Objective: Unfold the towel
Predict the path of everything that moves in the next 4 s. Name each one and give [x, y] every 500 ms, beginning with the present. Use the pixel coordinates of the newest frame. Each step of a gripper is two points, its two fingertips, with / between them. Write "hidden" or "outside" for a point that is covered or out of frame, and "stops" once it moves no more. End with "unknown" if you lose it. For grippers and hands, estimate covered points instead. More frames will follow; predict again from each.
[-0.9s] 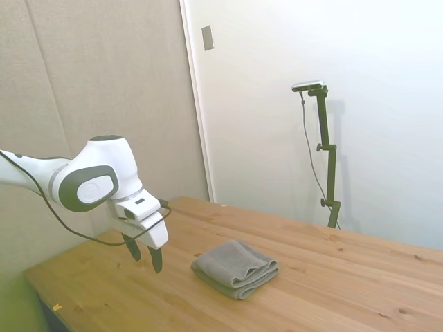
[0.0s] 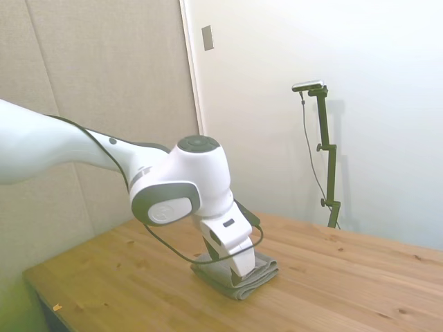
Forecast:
gray towel: [235, 268] [235, 268] [235, 268] [235, 269] [235, 270] [231, 263] [224, 254] [218, 254] [214, 257]
gripper: [236, 280]/[217, 258] [244, 292]/[226, 268] [240, 290]/[221, 268] [234, 285]/[221, 270] [231, 274]/[225, 267] [216, 233]/[216, 233] [192, 217]/[191, 217] [177, 220]/[177, 220] [168, 223]/[164, 222]

